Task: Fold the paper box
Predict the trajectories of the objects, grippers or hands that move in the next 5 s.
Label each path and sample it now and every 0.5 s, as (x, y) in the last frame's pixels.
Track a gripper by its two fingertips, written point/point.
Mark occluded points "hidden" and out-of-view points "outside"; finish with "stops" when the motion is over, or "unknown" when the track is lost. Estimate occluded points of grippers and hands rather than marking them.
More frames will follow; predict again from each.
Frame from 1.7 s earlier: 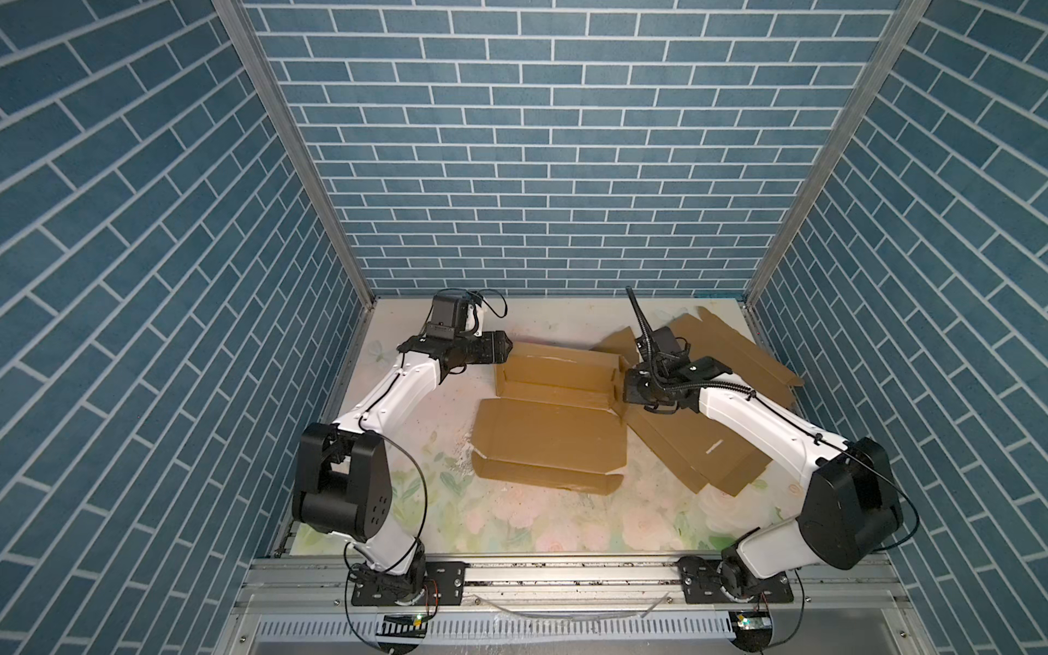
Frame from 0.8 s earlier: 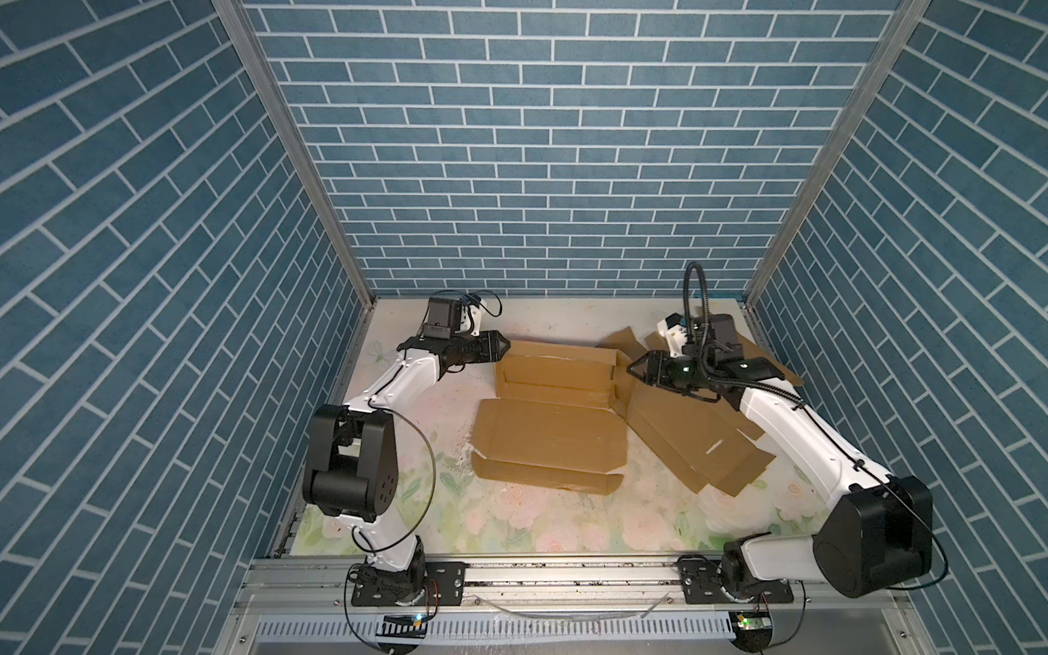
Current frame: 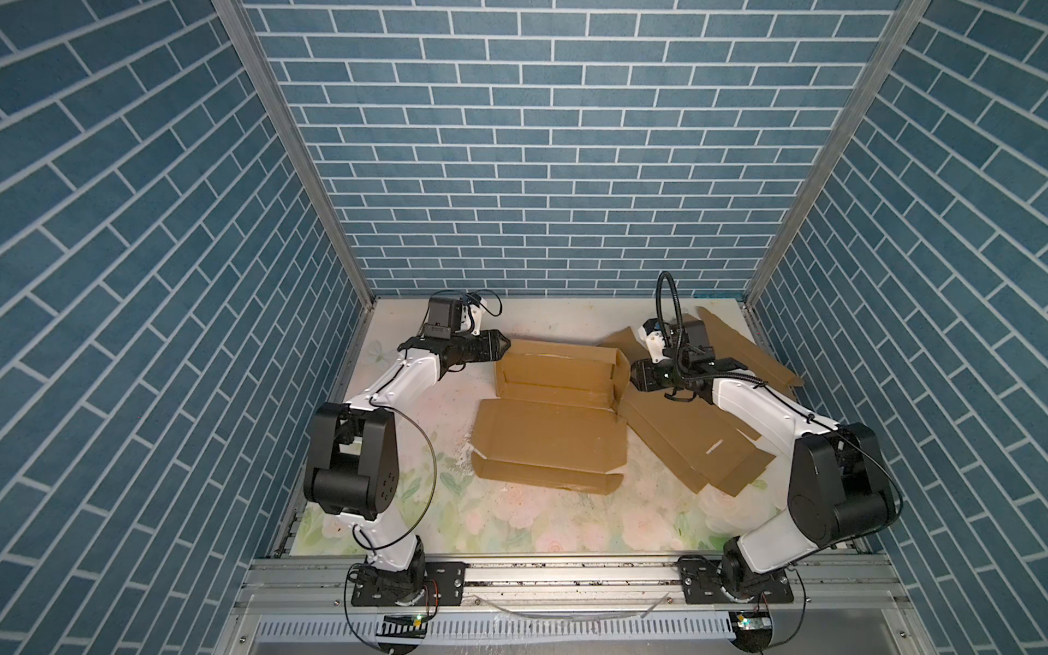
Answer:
brown cardboard box: (553, 416) (549, 416) (545, 416) (546, 415) (551, 410) (554, 407) (555, 406) (557, 406) (558, 404) (551, 400) (549, 386)
robot's left gripper: (490, 345)/(508, 343) (489, 345)/(507, 343) (487, 344)/(505, 342) (487, 344)/(505, 342) (488, 343)/(506, 341) (489, 342)/(506, 340) (489, 342)/(506, 340) (489, 342)/(506, 340) (489, 342)/(507, 340) (469, 321)/(495, 318) (458, 321)/(487, 318)
robot's right gripper: (627, 373)/(643, 370) (612, 380)/(626, 373) (607, 393)/(618, 388) (601, 394)/(611, 390) (603, 374)/(611, 372) (609, 360)/(610, 360) (605, 362)/(618, 362) (607, 347)/(617, 346) (609, 346)/(611, 346) (614, 350)/(616, 350) (626, 368)/(627, 369)

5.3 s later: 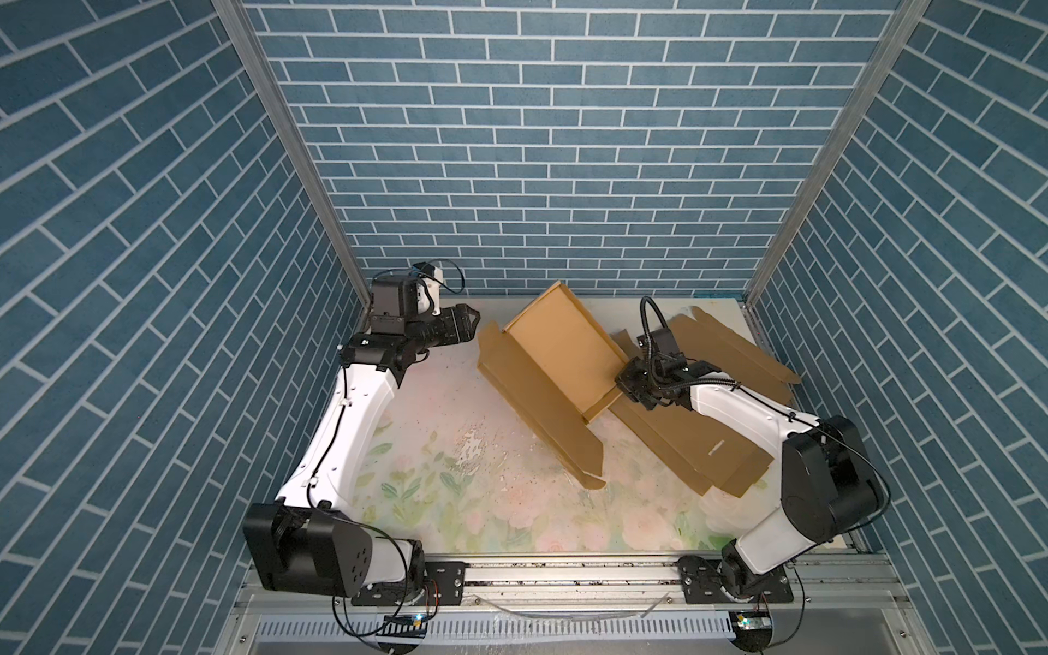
brown cardboard box: (555, 373) (567, 387) (567, 394) (566, 395) (565, 396) (547, 394) (517, 387) stops
robot's left gripper: (449, 319)/(478, 315) (454, 335)/(480, 328) (461, 352)/(485, 344) (461, 355)/(485, 347) (453, 360)/(478, 352) (429, 367)/(456, 359) (419, 377)/(445, 366) (415, 384)/(441, 372) (416, 394)/(441, 382) (417, 398)/(442, 385) (403, 396)/(428, 382)
robot's right gripper: (620, 384)/(621, 385) (620, 427)/(621, 429) (620, 424)/(629, 439) (612, 381)/(630, 387) (590, 374)/(607, 373) (582, 389)/(583, 389) (565, 417)/(571, 421) (572, 374)/(588, 377) (553, 362)/(570, 355) (555, 369)/(562, 365) (570, 371)/(571, 371)

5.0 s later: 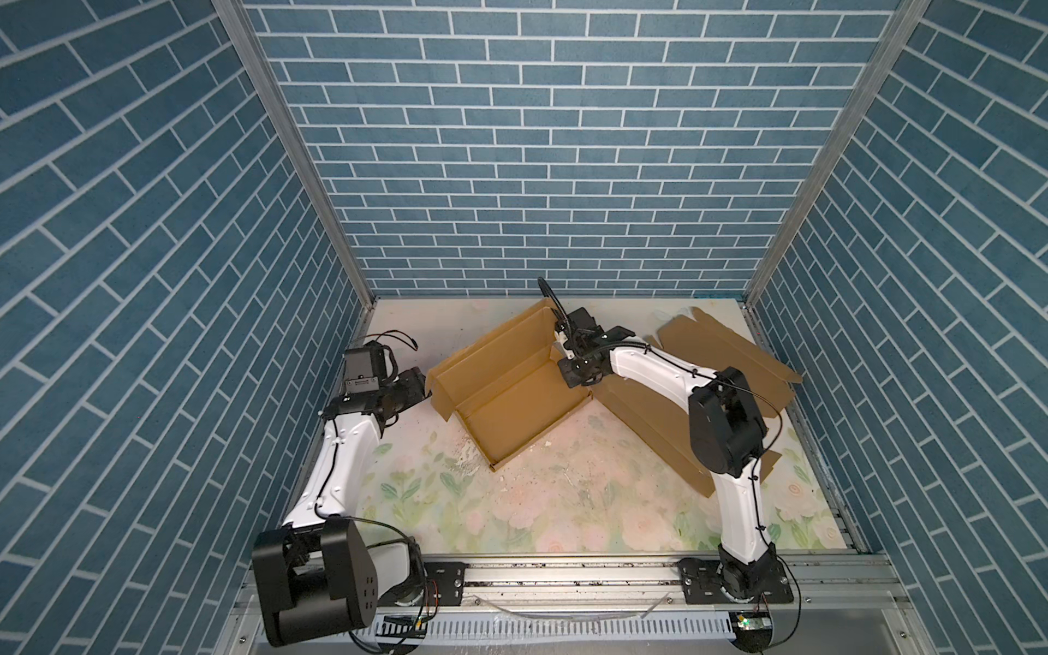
brown cardboard box: (509, 385) (544, 385) (573, 387) (573, 383) stops
robot's left gripper: (402, 395)/(427, 381) (404, 387)/(430, 374) (427, 394)/(452, 384) (439, 387)/(464, 383) (461, 357)/(482, 357) (480, 350)/(499, 355) (492, 352)/(506, 356) (503, 355)/(507, 356) (507, 353)/(507, 353) (510, 357)/(510, 357) (515, 361)/(516, 361)
robot's right gripper: (572, 372)/(573, 371) (626, 406)/(627, 406) (626, 416)/(637, 419) (631, 399)/(653, 402) (641, 366)/(664, 362) (643, 358)/(663, 354) (635, 348)/(648, 344) (640, 344)/(643, 342) (635, 343)/(636, 343) stops

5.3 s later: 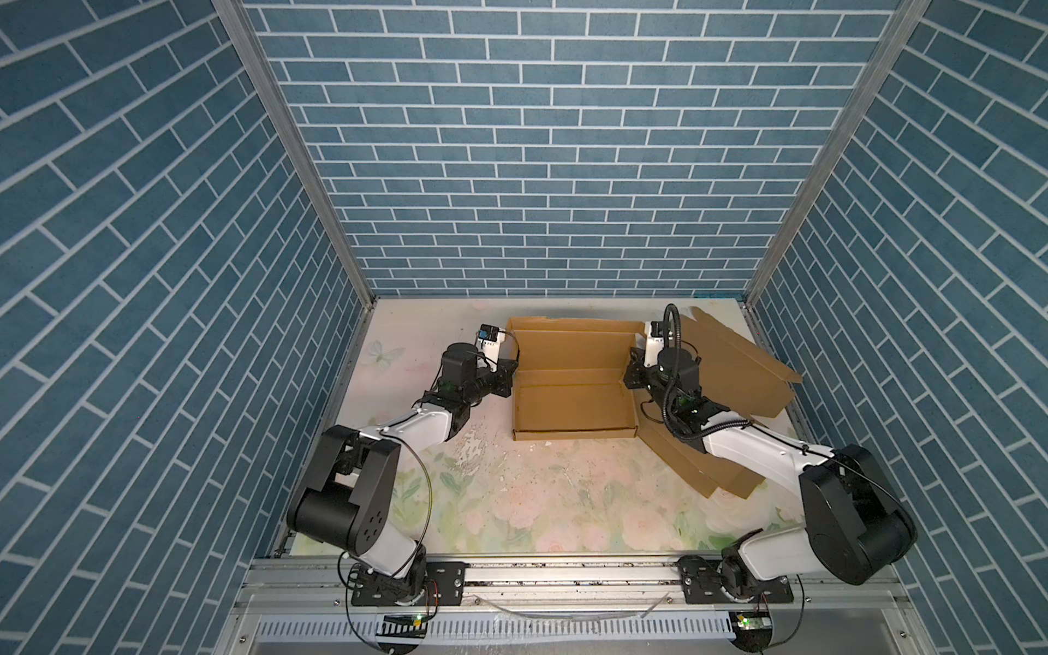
brown cardboard box: (575, 378) (578, 381) (579, 385) (580, 394) (581, 396) (580, 400) (580, 400) (580, 400) (577, 406) (571, 412) (568, 411)
robot's left gripper: (518, 363)/(518, 363) (521, 375)/(521, 375) (522, 383)/(522, 383) (520, 389)/(521, 389) (520, 389)/(520, 389) (519, 390)/(519, 390) (519, 390)/(519, 390) (518, 390)/(519, 390) (515, 393)/(516, 393) (504, 395)/(511, 398) (479, 392)/(491, 395)
robot's right gripper: (631, 350)/(631, 350) (634, 358)/(634, 358) (635, 366)/(636, 366) (632, 381)/(645, 378) (642, 391)/(663, 382) (624, 367)/(643, 350) (587, 368)/(597, 349) (582, 366)/(585, 360) (583, 380)/(583, 379) (579, 387)/(579, 387) (575, 397)/(575, 396)

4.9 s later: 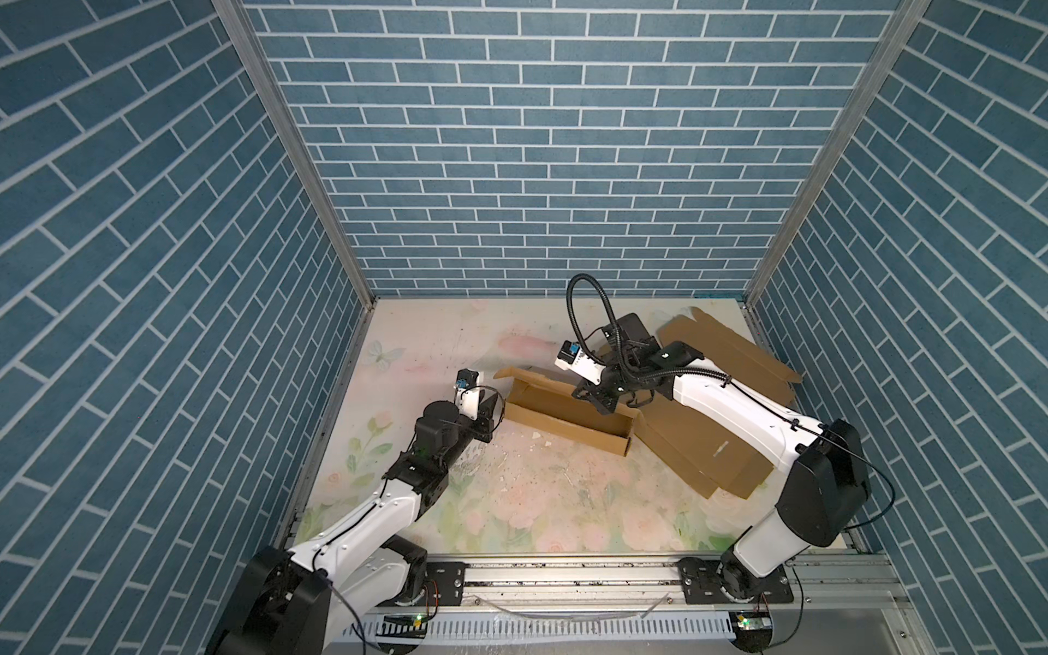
brown cardboard box: (568, 411) (568, 411) (567, 412) (567, 413) (567, 413) (567, 413) (567, 413) (565, 412) (562, 410) (557, 401) (554, 390)
robot's left gripper: (486, 392)/(497, 396) (462, 368)/(483, 372) (513, 380)/(527, 385) (527, 399)/(537, 402) (525, 405)/(535, 407) (504, 366)/(524, 368) (505, 377)/(527, 376) (508, 384)/(524, 381) (507, 383)/(521, 380) (495, 380)/(514, 375) (499, 351)/(525, 367)
robot's right gripper: (575, 394)/(576, 394) (565, 420)/(565, 419) (560, 440)/(565, 424) (561, 445)/(571, 428) (564, 440)/(576, 427) (622, 397)/(642, 395) (628, 418)/(645, 434) (615, 416)/(630, 435) (603, 416)/(616, 435) (601, 408)/(607, 424) (600, 387)/(604, 403)

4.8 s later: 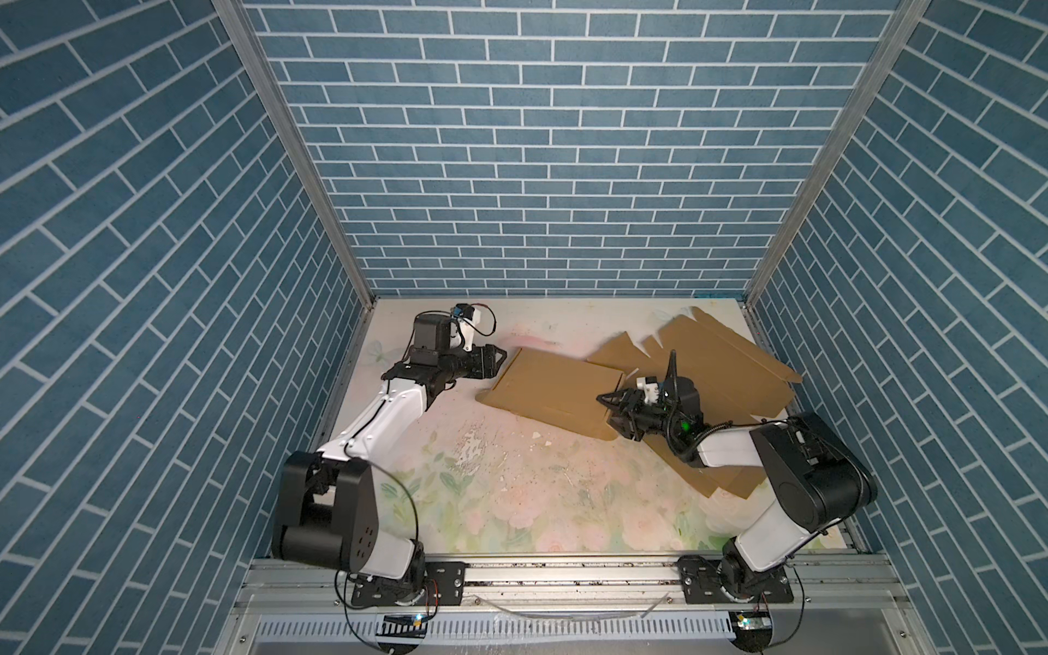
brown cardboard box: (553, 391) (555, 387) (551, 388) (547, 389) (543, 390) (542, 390) (530, 401) (530, 420) stops
robot's left gripper: (482, 353)/(506, 355) (537, 382)/(553, 417) (536, 399)/(539, 436) (533, 392)/(533, 423) (531, 389)/(531, 414) (529, 389)/(529, 409) (514, 401)/(515, 421) (515, 410)/(517, 432) (520, 423)/(523, 442) (522, 421)/(525, 438) (524, 418)/(527, 435)
robot's right gripper: (599, 398)/(603, 413) (599, 383)/(603, 400) (598, 388)/(602, 407) (598, 385)/(600, 405) (597, 385)/(599, 406) (597, 382)/(599, 409) (607, 380)/(608, 411) (634, 378)/(643, 395) (606, 411)/(623, 416) (594, 403)/(609, 406) (598, 405)/(615, 405)

